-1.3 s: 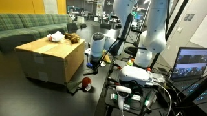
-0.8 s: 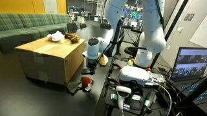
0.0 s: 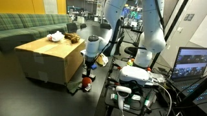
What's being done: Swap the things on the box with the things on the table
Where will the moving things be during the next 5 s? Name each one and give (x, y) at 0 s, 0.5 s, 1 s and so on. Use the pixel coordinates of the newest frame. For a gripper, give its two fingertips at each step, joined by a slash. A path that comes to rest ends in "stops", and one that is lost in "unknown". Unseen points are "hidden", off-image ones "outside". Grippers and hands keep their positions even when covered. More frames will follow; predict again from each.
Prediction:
red plush radish with green leaves: (81, 85) (81, 85) (81, 85) (81, 85) (80, 86) (80, 86) (81, 84) (81, 78) (74, 59) (67, 39) (60, 36)
gripper: (88, 68)/(88, 76) (90, 74)/(90, 81) (88, 76)/(88, 84) (87, 79)/(87, 86) (86, 82)/(87, 88) (86, 84)/(86, 86) (86, 84)/(86, 85) (85, 74)/(85, 75) (77, 54)/(77, 55) (73, 35)/(73, 36) (66, 32)/(66, 32)

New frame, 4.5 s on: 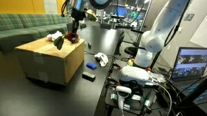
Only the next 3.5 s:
red plush radish with green leaves: (67, 39) (60, 36) (54, 37) (51, 40) (50, 42) stops
gripper: (73, 36)/(73, 37) (67, 32)/(66, 32) (58, 33)/(58, 34) (55, 39)/(54, 40) (57, 42)/(55, 45) (58, 34)/(53, 40) (66, 23)/(62, 27) (83, 21)/(81, 25)

